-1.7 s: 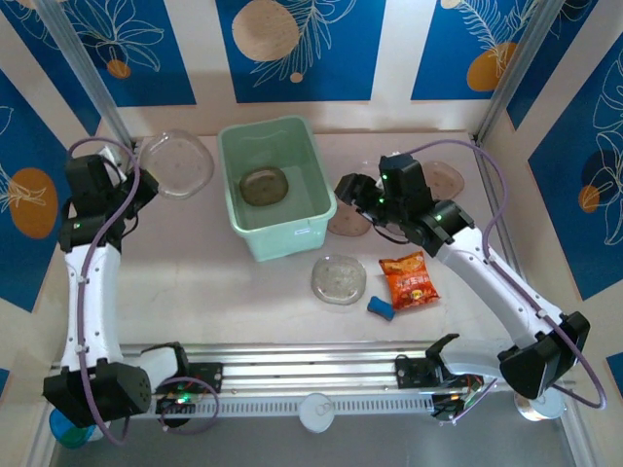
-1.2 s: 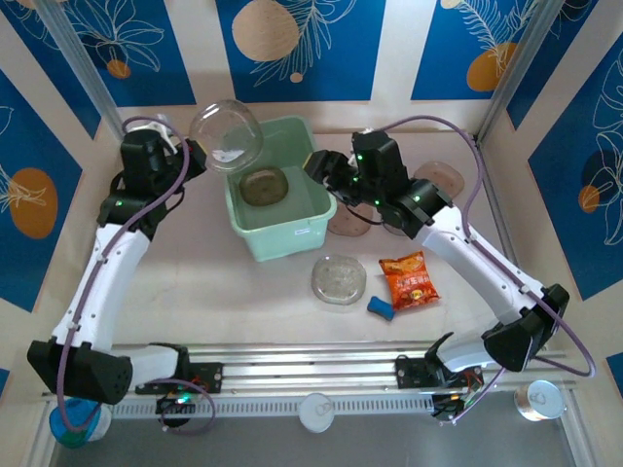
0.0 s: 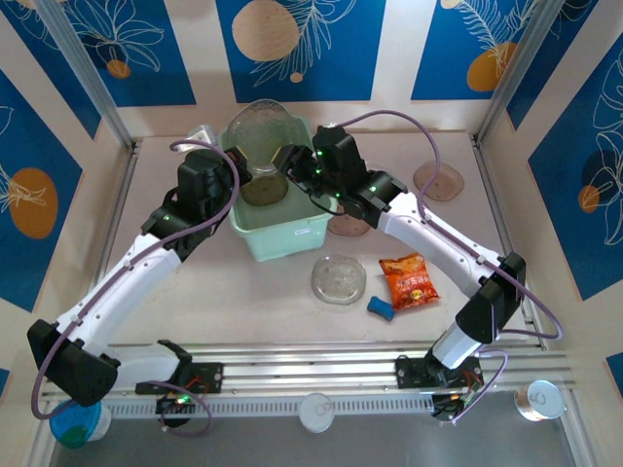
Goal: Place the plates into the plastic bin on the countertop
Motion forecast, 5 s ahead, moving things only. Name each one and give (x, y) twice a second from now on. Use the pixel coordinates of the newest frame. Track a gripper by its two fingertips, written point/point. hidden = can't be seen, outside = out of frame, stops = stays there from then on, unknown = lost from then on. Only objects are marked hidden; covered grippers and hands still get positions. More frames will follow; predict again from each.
clear grey plate: (264, 135) (266, 135) (266, 135) (265, 137) (269, 145) (274, 157) (271, 168) (266, 178) (264, 184) stops
robot's left gripper: (237, 151)/(237, 151) (241, 153)/(242, 153) (241, 153)/(242, 153) (235, 161)/(249, 153) (204, 158)/(228, 146) (186, 173)/(208, 161) (191, 173)/(213, 163) (192, 177)/(214, 167) (192, 179)/(214, 170) stops
robot's right gripper: (278, 158)/(289, 168) (282, 159)/(290, 166) (284, 162)/(288, 165) (285, 161)/(286, 162) (294, 167)/(294, 168) (285, 168)/(285, 169) (281, 185)/(281, 186) (273, 189)/(274, 190) (272, 194)/(272, 194) (268, 190)/(272, 199) (259, 176)/(272, 195)

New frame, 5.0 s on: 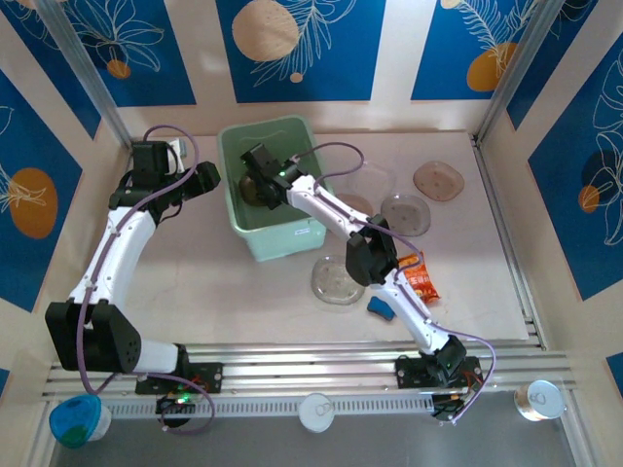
clear grey plate: (339, 279) (339, 279) (339, 279) (339, 279) (339, 279) (339, 279) (339, 279) (339, 278) (342, 271) (352, 253) (366, 230)
robot's left gripper: (192, 183)/(214, 174) (194, 187)/(216, 178) (195, 216)/(217, 207) (201, 222)/(223, 213) (202, 221)/(224, 212) (204, 220)/(226, 212) (204, 219)/(226, 211) (206, 218)/(227, 210) stops
robot's right gripper: (259, 175)/(272, 195) (270, 146)/(289, 164) (346, 183)/(365, 194) (354, 233)/(373, 242) (356, 261)/(372, 267) (361, 279)/(375, 283) (361, 280)/(370, 282) (363, 282)/(365, 282) (367, 276)/(368, 276) (378, 263)/(379, 264) (392, 239)/(392, 240)

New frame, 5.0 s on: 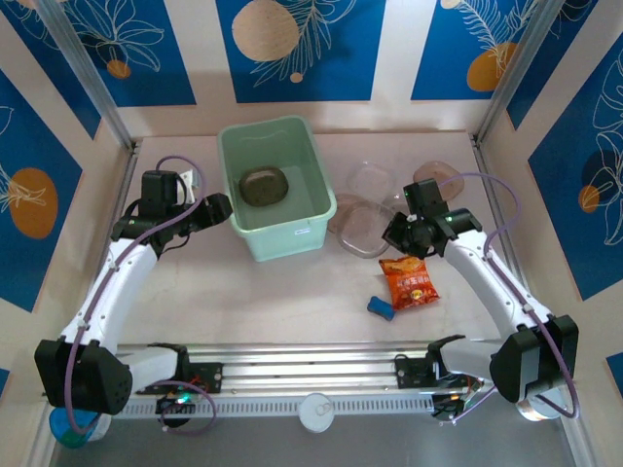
clear grey plate: (366, 230) (357, 179) (337, 138) (281, 144) (268, 165) (264, 178) (263, 181) stops
robot's left gripper: (208, 214)/(230, 206) (211, 208)/(232, 200) (214, 196)/(235, 188) (207, 184)/(228, 176) (201, 185)/(222, 177) (199, 186)/(221, 178) (199, 187)/(221, 179) (199, 188)/(221, 180) (201, 189)/(222, 182) (201, 196)/(222, 187) (215, 204)/(237, 196)
robot's right gripper: (392, 240)/(392, 240) (405, 206)/(405, 206) (355, 154)/(355, 155) (296, 158)/(297, 159) (283, 177)/(283, 178) (276, 192)/(276, 193) (275, 200)/(275, 200) (269, 188)/(275, 204) (259, 171)/(277, 195) (298, 154)/(323, 176) (357, 170)/(383, 185)

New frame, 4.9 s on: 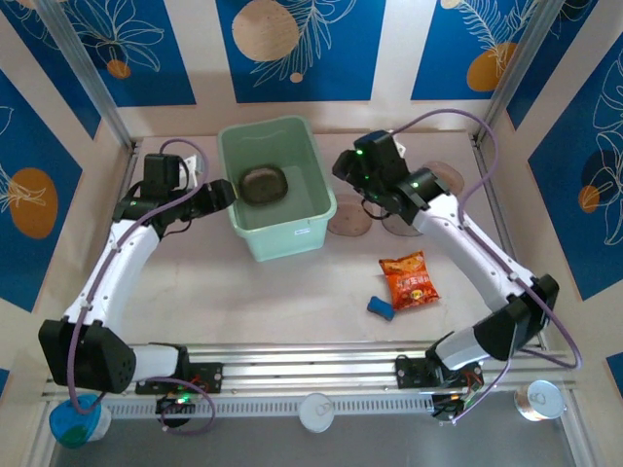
smoky grey plate: (405, 215) (405, 215) (405, 215) (405, 215) (405, 215) (405, 217) (407, 225) stops
robot's left gripper: (211, 202)/(233, 194) (218, 206)/(240, 198) stops
robot's right gripper: (344, 165)/(371, 181) (383, 211)/(402, 225) (376, 223)/(391, 234) (367, 221)/(382, 229) (364, 217)/(377, 223) (366, 221)/(378, 225) (367, 218)/(377, 221) (365, 216)/(373, 218) (367, 218)/(370, 219) (369, 216)/(370, 216) (378, 212)/(378, 212)

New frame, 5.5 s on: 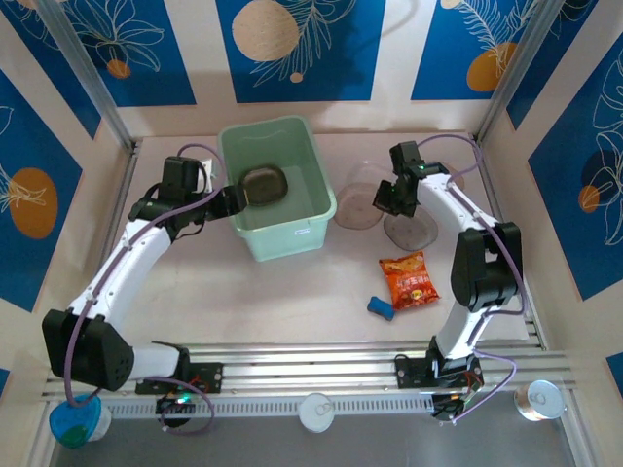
translucent pink plate: (357, 206) (389, 173) (349, 132) (299, 138) (284, 153) (274, 160) (266, 161) (262, 170) (262, 175) (262, 179) (263, 182)
robot's left gripper: (221, 205)/(243, 199) (220, 197)/(243, 192) (216, 192)/(239, 186) (208, 192)/(231, 185) (200, 187)/(223, 179) (210, 195)/(231, 187) (199, 200)/(222, 192) stops
robot's right gripper: (384, 208)/(385, 208) (415, 184)/(416, 185) (373, 150)/(374, 151) (316, 151)/(316, 152) (300, 170)/(301, 171) (287, 177)/(287, 178) (279, 178)/(279, 179) (275, 184)/(277, 186) (269, 178)/(281, 192) (259, 166)/(281, 190) (258, 148)/(287, 168)

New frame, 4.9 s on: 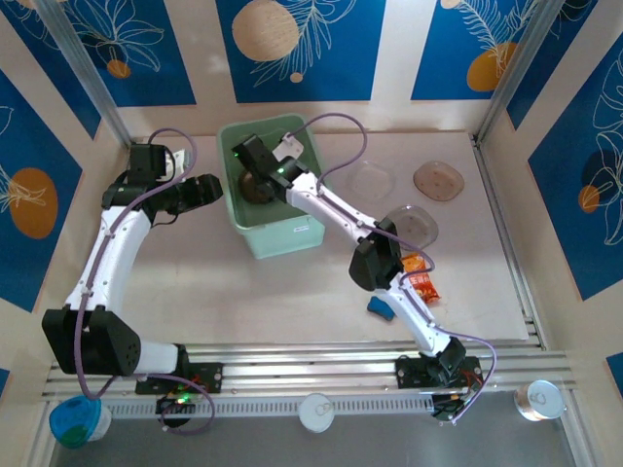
clear grey plate: (262, 184) (263, 184) (264, 184) (282, 202) stops
clear grey plate: (262, 183) (263, 183) (264, 183) (282, 202) stops
translucent pink plate: (263, 182) (264, 182) (265, 183) (282, 201) stops
green plastic bin: (275, 184) (276, 184) (276, 184) (283, 206) stops
robot's left gripper: (196, 199)/(218, 190) (214, 201)/(235, 192) (233, 198)/(247, 193) (239, 214)/(245, 212) (233, 219)/(244, 215) (228, 203)/(244, 199) (226, 199)/(245, 195) stops
robot's right gripper: (258, 151)/(284, 174) (288, 131)/(312, 141) (320, 125)/(337, 129) (300, 142)/(316, 142) (278, 163)/(291, 161) (318, 169)/(331, 171) (402, 210)/(414, 221) (430, 247)/(439, 257) (425, 241)/(435, 251) (418, 240)/(428, 250) (418, 243)/(426, 250)

